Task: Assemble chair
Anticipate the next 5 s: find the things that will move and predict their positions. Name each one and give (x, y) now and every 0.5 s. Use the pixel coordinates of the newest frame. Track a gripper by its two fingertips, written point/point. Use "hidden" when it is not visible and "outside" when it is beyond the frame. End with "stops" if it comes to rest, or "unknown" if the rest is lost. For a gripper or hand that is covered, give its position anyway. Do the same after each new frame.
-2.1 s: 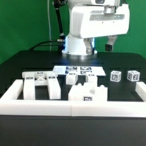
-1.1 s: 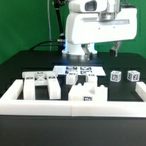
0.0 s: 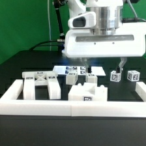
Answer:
white chair seat: (88, 94) (88, 94) (88, 94) (90, 94) (92, 94) (100, 95) (114, 95) (119, 96) (124, 96) stops
gripper: (91, 72)/(116, 72) (93, 88)/(117, 88) (96, 94)/(120, 93) (104, 93)/(112, 93) (108, 93)/(109, 93) (116, 93)/(117, 93) (134, 93)/(135, 93) (139, 94)/(140, 94) (121, 93)/(142, 92) (115, 79)/(139, 78) (95, 72)/(118, 72)

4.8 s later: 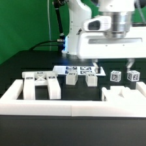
white chair leg: (91, 79) (91, 79) (91, 79) (91, 79) (91, 79) (91, 79) (92, 79) (96, 77) (103, 70) (112, 63) (119, 60)
gripper: (102, 73)/(124, 73) (95, 73)/(117, 73) (81, 75)/(103, 75) (83, 75)/(104, 75) (83, 77)/(103, 76) (83, 81)/(103, 80) (88, 82)/(97, 81) (92, 79)/(101, 79) (101, 70)/(111, 69) (108, 65)/(118, 64) (117, 58)/(128, 57)

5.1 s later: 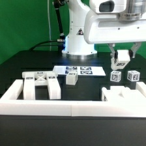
white chair leg: (120, 60) (130, 61) (134, 66) (138, 71) (140, 76) (142, 82) (143, 84) (142, 85) stops
gripper: (117, 58)/(128, 57) (126, 56)/(137, 55) (128, 58)/(140, 57) (136, 63)/outside (139, 70)/outside (140, 74)/outside (141, 75)/outside (140, 76)/outside (133, 78)/outside (131, 69)/outside (131, 68)/outside

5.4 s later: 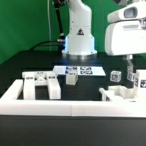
white chair seat: (123, 96) (123, 96) (123, 96) (125, 95) (127, 95) stops
gripper: (134, 73)/outside (131, 75)/outside (133, 75)/outside (137, 74)/outside (138, 74)/outside (138, 74)/outside (135, 72)/outside (135, 74)/outside (134, 76)/outside (134, 77)/outside (141, 76)/outside

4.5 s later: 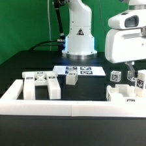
gripper: (134, 77)/outside (141, 76)/outside (139, 75)/outside (140, 76)/outside (137, 75)/outside (133, 76)/outside (133, 78)/outside (135, 79)/outside (139, 78)/outside (137, 77)/outside (138, 77)/outside

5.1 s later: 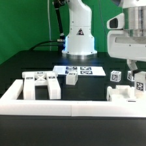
gripper: (138, 77)/outside (132, 77)/outside (133, 79)/outside (133, 79)/outside (139, 78)/outside (139, 78)/outside (141, 77)/outside (134, 77)/outside (132, 79)/outside (134, 80)/outside (140, 79)/outside

